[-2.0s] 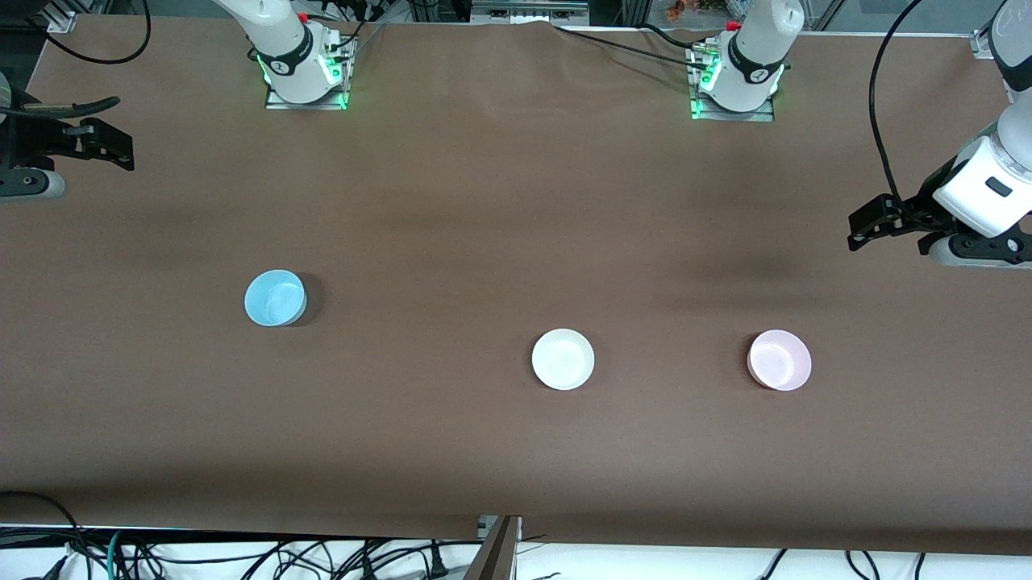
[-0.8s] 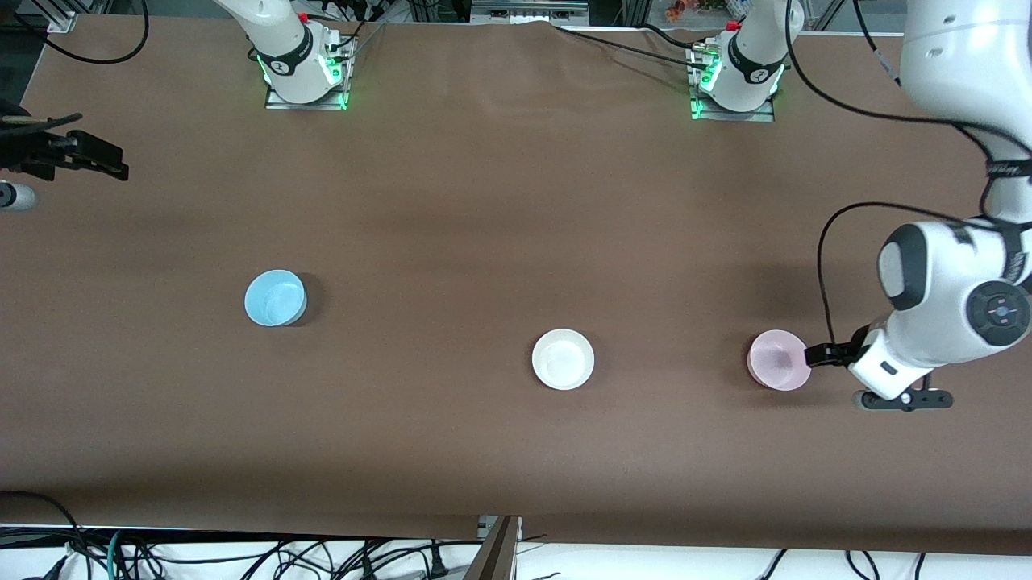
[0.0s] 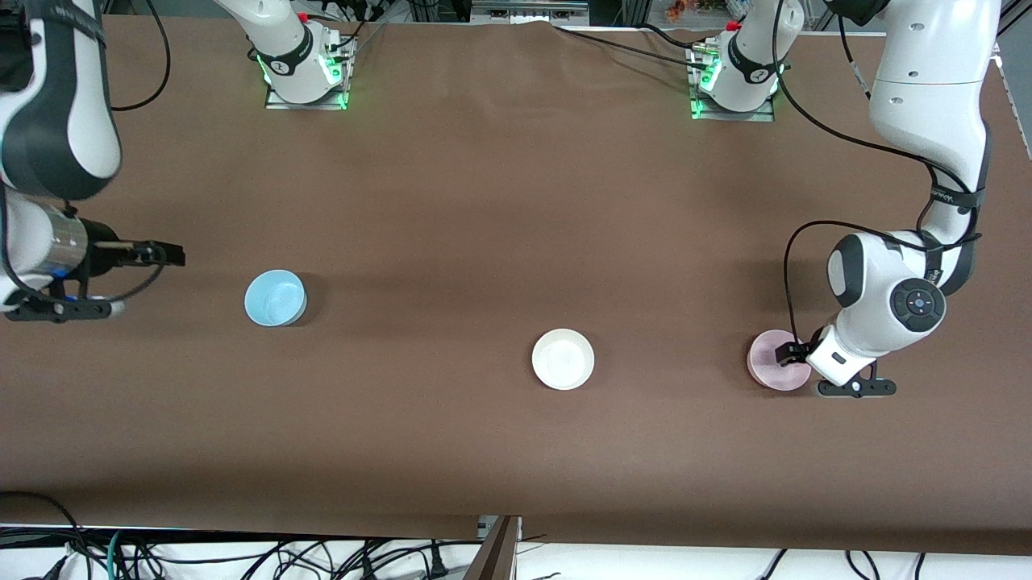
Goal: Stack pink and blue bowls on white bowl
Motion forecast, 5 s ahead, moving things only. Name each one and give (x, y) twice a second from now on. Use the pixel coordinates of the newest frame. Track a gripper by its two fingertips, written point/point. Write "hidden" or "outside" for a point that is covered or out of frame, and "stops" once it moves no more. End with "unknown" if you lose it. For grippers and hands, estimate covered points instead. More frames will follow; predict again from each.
pink bowl: (779, 359) (777, 359) (749, 357) (690, 353) (630, 348) (607, 350) (586, 351) (569, 353) (566, 356) stops
robot's left gripper: (782, 363)/(822, 362) (792, 361)/(801, 361) (793, 364)/(795, 364) (736, 364)/(737, 364) (652, 341)/(653, 340) (608, 328)/(609, 327) (591, 337)/(592, 336) (587, 340)/(588, 339) (580, 342)/(581, 342) (575, 355)/(594, 340) (600, 336)/(624, 319)
robot's right gripper: (121, 259)/(177, 258) (160, 292)/(210, 292) (175, 300)/(222, 300) (199, 305)/(243, 306) (216, 308)/(255, 309) (222, 305)/(260, 307) (225, 304)/(261, 305) (236, 302)/(260, 302) (241, 301)/(258, 302) (251, 301)/(254, 301) (255, 298)/(255, 298)

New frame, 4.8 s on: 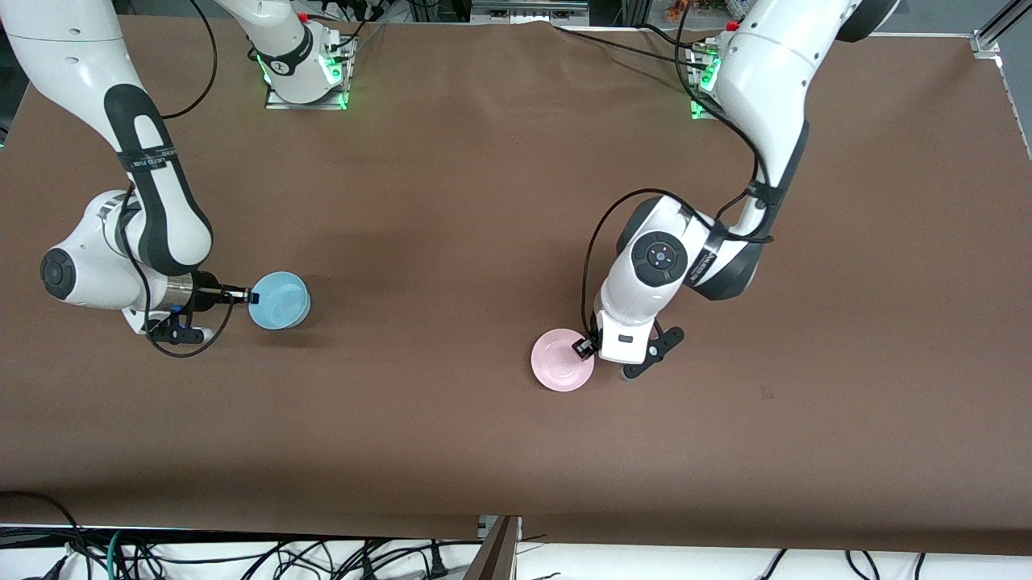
blue bowl: (279, 300) (301, 298) (419, 308) (490, 320) (522, 335) (555, 349) stops
robot's left gripper: (583, 353)/(603, 337) (622, 316)/(650, 300) (718, 268)/(754, 259) (833, 256)/(873, 254) (829, 257)/(867, 256) (820, 223)/(858, 225) (804, 217)/(866, 221) (808, 226)/(872, 230) (807, 231)/(870, 235) stops
robot's right gripper: (253, 299)/(254, 299) (273, 296)/(273, 296) (389, 295)/(389, 295) (488, 315)/(488, 316) (526, 327)/(526, 327) (534, 337)/(535, 337) (535, 339)/(535, 339) (535, 338)/(536, 338) (537, 335)/(538, 336) (502, 328)/(528, 342) (342, 300)/(394, 305)

